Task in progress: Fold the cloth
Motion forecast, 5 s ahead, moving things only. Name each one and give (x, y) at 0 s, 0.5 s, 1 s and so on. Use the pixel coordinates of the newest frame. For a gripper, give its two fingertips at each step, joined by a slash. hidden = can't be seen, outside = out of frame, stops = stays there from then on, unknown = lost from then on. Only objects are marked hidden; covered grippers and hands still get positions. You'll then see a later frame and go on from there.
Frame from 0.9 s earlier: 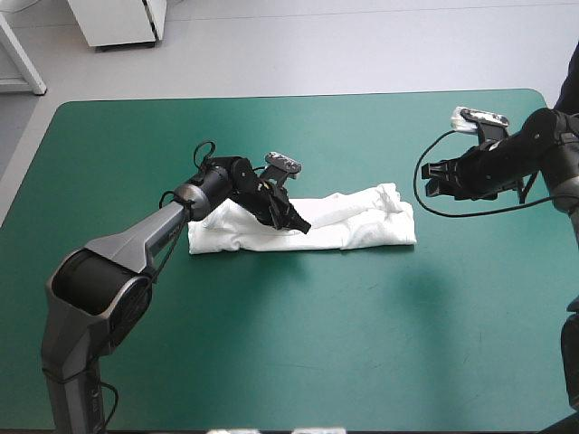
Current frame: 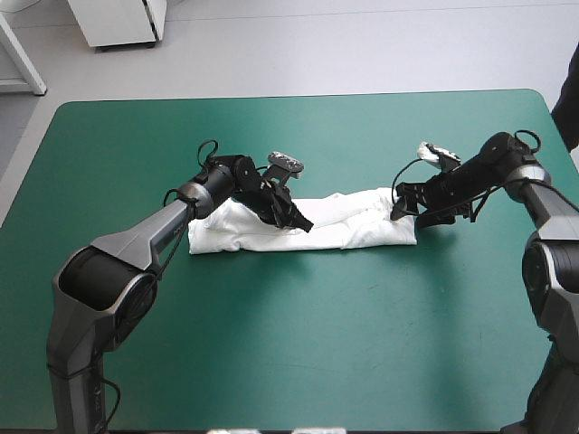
white cloth: (304, 222) (301, 223) (297, 223) (298, 211) (297, 208) (281, 207) (256, 214) (244, 225) stops
left gripper: (310, 229)/(305, 222) (311, 227)/(306, 222) (311, 227)/(306, 222) (311, 229)/(306, 222) (295, 211)/(290, 204) (243, 196)/(235, 168) (200, 208)/(193, 164) (191, 215)/(186, 168) (181, 221)/(178, 170) (166, 230)/(164, 171) (166, 228)/(163, 170)
right gripper: (391, 218)/(396, 191) (376, 216)/(381, 187) (371, 219)/(372, 189) (371, 185)/(373, 171) (369, 178)/(371, 167) (334, 172)/(337, 163) (272, 184)/(276, 176) (235, 190)/(239, 184) (274, 191)/(279, 177) (301, 198)/(301, 176) (289, 208)/(290, 186)

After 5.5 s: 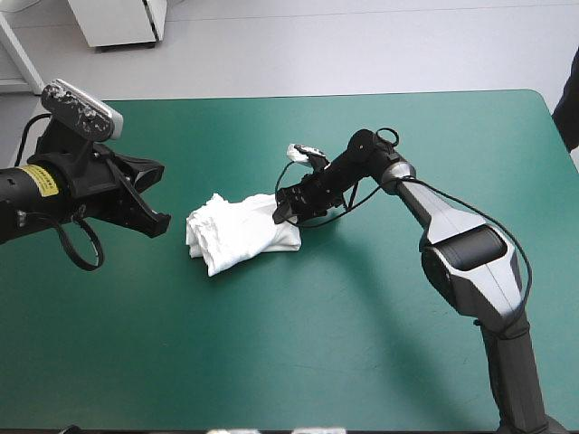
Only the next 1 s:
white cloth: (242, 229) (251, 226) (345, 202)
right gripper: (274, 220)/(277, 198) (290, 219)/(283, 198) (385, 202)/(365, 184)

